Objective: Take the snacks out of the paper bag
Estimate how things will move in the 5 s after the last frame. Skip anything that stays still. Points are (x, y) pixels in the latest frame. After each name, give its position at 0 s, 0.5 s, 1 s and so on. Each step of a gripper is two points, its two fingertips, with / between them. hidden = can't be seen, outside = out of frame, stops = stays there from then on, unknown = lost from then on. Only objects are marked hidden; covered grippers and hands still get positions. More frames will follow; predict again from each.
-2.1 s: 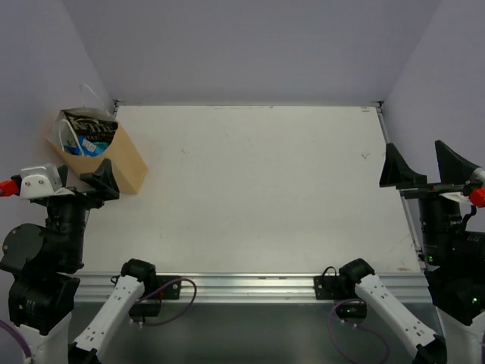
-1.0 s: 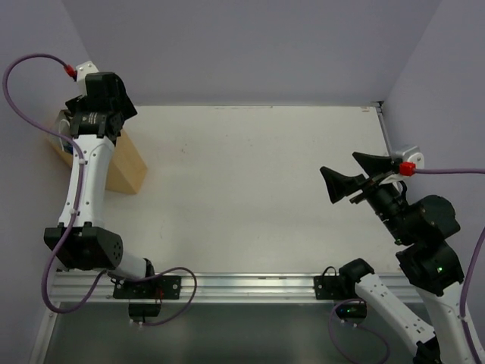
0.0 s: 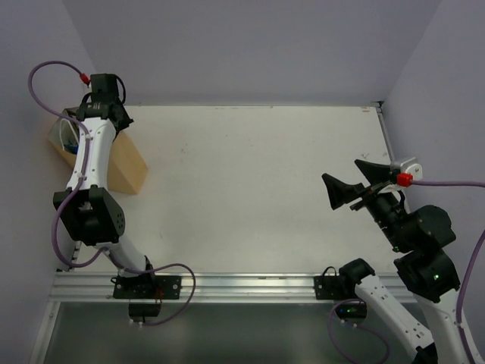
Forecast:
brown paper bag: (102, 152) (179, 158) (215, 156) (215, 155) (215, 155) (215, 155) (215, 155) (216, 158) (218, 165) (217, 173) (217, 177)
small light blue snack packet: (79, 147) (171, 147) (203, 155) (203, 152) (203, 152) (203, 152) (203, 151) (206, 152) (210, 159) (212, 168) (215, 174)
teal snack pouch: hidden (177, 145) hidden (213, 151) (213, 150) (213, 150) (212, 149) (216, 152) (219, 163) (218, 175) (217, 183)
brown Kettle chip bag: hidden hidden (224, 146) (224, 143) (224, 141) (224, 141) (224, 140) (228, 147) (230, 167) (227, 183) (227, 191)
robot's left gripper: (122, 127)/(122, 127) (197, 137)/(197, 137) (227, 150)/(238, 153) (217, 126)/(241, 127) (175, 149)/(201, 145) (176, 152)/(190, 149) (183, 147)/(183, 147) (189, 134)/(189, 134) (206, 128)/(206, 128) (215, 153)/(215, 153) (217, 154)/(217, 154)
robot's right gripper: (324, 172)/(355, 159) (324, 172)/(355, 158) (325, 171)/(356, 158) (327, 170)/(358, 157) (326, 169)/(358, 156) (326, 169)/(357, 156) (326, 170)/(357, 156) (311, 172)/(338, 153) (267, 164)/(287, 146) (229, 164)/(249, 159) (230, 178)/(245, 178)

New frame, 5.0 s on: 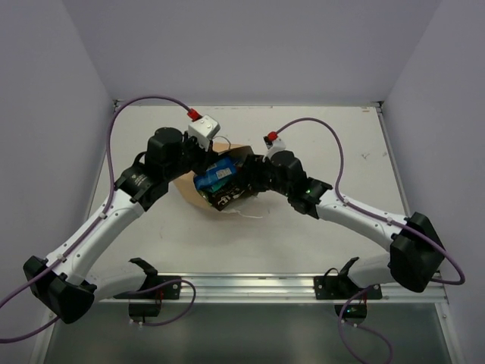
small light blue snack packet: (215, 174) (216, 174) (232, 169) (301, 167) (293, 185) (305, 207) (305, 207) hidden hidden hidden hidden
dark blue Kettle chip bag: hidden hidden (210, 177) (215, 173) (219, 175) (220, 177) (219, 178) (215, 180) (211, 181) hidden hidden
teal snack pouch: (217, 183) (217, 184) (214, 184) (219, 181) (224, 182) (225, 183) (223, 185) (218, 188) (211, 190) (206, 192) hidden
brown Kettle chip bag: (227, 191) (227, 192) (229, 189) (230, 188) (233, 192) (235, 191) (232, 194) (227, 197) (220, 201) stops
robot's left gripper: (217, 154)/(217, 154) (219, 154)/(219, 154) (215, 154)/(215, 154) (214, 159)/(214, 159) (226, 167)/(226, 167) (231, 167)/(231, 167) (232, 167)/(232, 167) (224, 165)/(224, 165) (215, 166)/(215, 166) stops
robot's right gripper: (230, 178)/(245, 178) (225, 172)/(232, 173) (242, 163)/(243, 163) (314, 158)/(314, 158) (295, 171)/(307, 176) (270, 169)/(286, 164) (236, 195)/(250, 188) (224, 189)/(238, 185) (196, 211)/(209, 202) (197, 206)/(209, 198) (197, 203)/(208, 198)

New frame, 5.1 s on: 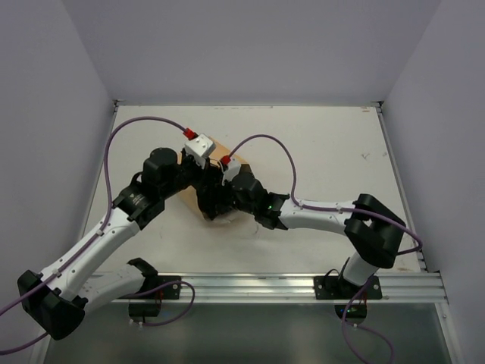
small yellow-green snack packet: hidden hidden hidden hidden (212, 198) (233, 188) (273, 174) (297, 175) (293, 190) hidden (293, 190)
teal snack pouch: hidden hidden (217, 183) (222, 181) (221, 182) (217, 185) (217, 186) (219, 185) (221, 187) (222, 191) (223, 193)
brown Kettle chip bag: (217, 201) (222, 199) (227, 195) (229, 194) (228, 195) (226, 195) (228, 194) (231, 194) (233, 195) stops
robot's left gripper: (218, 168)/(218, 168) (219, 163)/(219, 163) (212, 154)/(212, 154) (214, 154)/(214, 154) (212, 158)/(212, 158) (209, 162)/(209, 162) (211, 162)/(211, 162) (217, 164)/(217, 164) (221, 164)/(221, 164) (223, 160)/(223, 160) (222, 158)/(222, 158)
robot's right gripper: (196, 204)/(208, 199) (193, 200)/(205, 194) (197, 203)/(208, 197) (186, 198)/(197, 190) (198, 197)/(198, 197) (224, 186)/(224, 186) (298, 149)/(298, 149) (289, 163)/(301, 168) (256, 165)/(269, 166) (220, 182)/(231, 185) (210, 176)/(214, 177)

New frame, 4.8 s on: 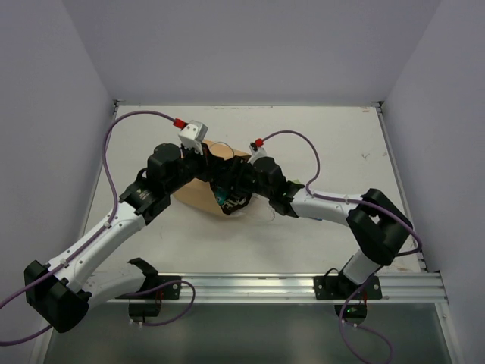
brown paper bag: (212, 178) (212, 178) (205, 175) (197, 172) (197, 177) (196, 180) stops
dark blue Kettle chip bag: (222, 177) (228, 175) (277, 153) (306, 131) (293, 160) stops
navy and white snack bag: hidden hidden hidden hidden hidden hidden hidden hidden hidden (227, 178) (279, 164)
teal snack pouch: (222, 193) (223, 194) (218, 188) (212, 188) (207, 193) (208, 192) (209, 196) (213, 198) (216, 199) (213, 197) (209, 184)
brown Kettle chip bag: (234, 197) (235, 197) (229, 191) (225, 189) (221, 194) (221, 196) (221, 199) (224, 200) (225, 200) (225, 198) (224, 189)
robot's left gripper: (223, 159)/(223, 159) (222, 158)/(222, 158) (217, 156)/(217, 156) (215, 168)/(215, 168) (208, 172)/(208, 172) (206, 168)/(206, 168) (208, 166)/(208, 166) (209, 164)/(209, 164) (210, 164)/(210, 164) (208, 162)/(208, 162) (203, 160)/(203, 160)
robot's right gripper: (211, 179)/(222, 183) (221, 183)/(221, 183) (267, 161)/(268, 161) (295, 119)/(295, 119) (293, 168)/(307, 174) (230, 190)/(241, 191) (195, 178)/(207, 180) (194, 182)/(204, 185) (195, 183)/(196, 184) (227, 185)/(227, 185) (287, 157)/(288, 157)

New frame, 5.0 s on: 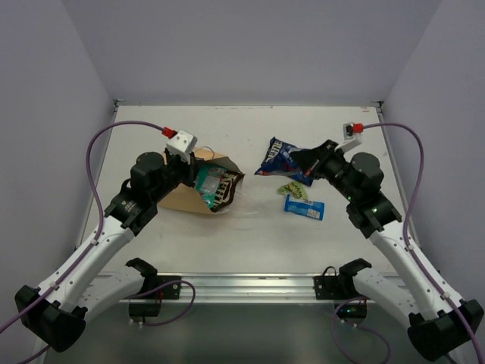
navy and white snack bag: (282, 163) (316, 116) (331, 156) stops
teal snack pouch: (209, 183) (210, 186) (211, 188) (212, 188) (213, 188) (214, 187) (214, 187) (215, 186) (258, 175) (267, 136) (244, 146)
brown Kettle chip bag: (224, 189) (225, 190) (226, 193) (224, 194) (224, 195) (225, 195) (224, 195) (221, 193) (214, 184) (213, 186) (214, 190)
robot's left gripper: (203, 160)/(203, 160) (207, 164)/(207, 164) (209, 168)/(209, 168) (209, 168)/(209, 168) (211, 168)/(211, 168) (211, 165)/(211, 165) (214, 166)/(214, 166) (206, 164)/(206, 164) (201, 160)/(201, 160) (199, 163)/(199, 163) (202, 168)/(202, 168)
robot's right gripper: (292, 152)/(292, 152) (322, 112)/(322, 113) (316, 147)/(330, 158) (231, 197)/(245, 200) (203, 190)/(216, 193) (214, 194)/(228, 198) (205, 196)/(215, 199) (213, 192)/(214, 192) (266, 174)/(266, 174) (275, 133)/(276, 133) (239, 155)/(250, 157)

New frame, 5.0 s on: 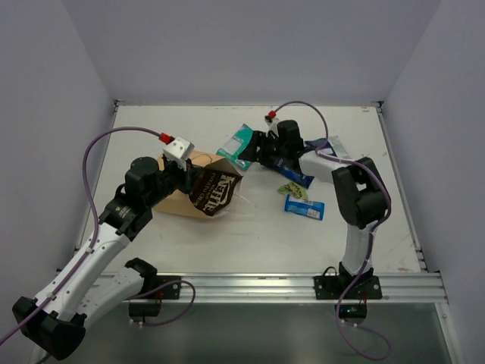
brown Kettle chip bag: (214, 190) (213, 192) (213, 191) (213, 190) (215, 185) (276, 162) (292, 117) (295, 101) (312, 121) stops
robot's right gripper: (239, 156)/(250, 157) (236, 176)/(249, 175) (218, 193)/(232, 195) (218, 194)/(219, 194) (223, 174)/(223, 174) (274, 133)/(275, 133) (292, 90)/(292, 91) (308, 90)/(318, 96) (318, 135)/(336, 146) (235, 182)/(250, 185) (200, 201)/(215, 205)

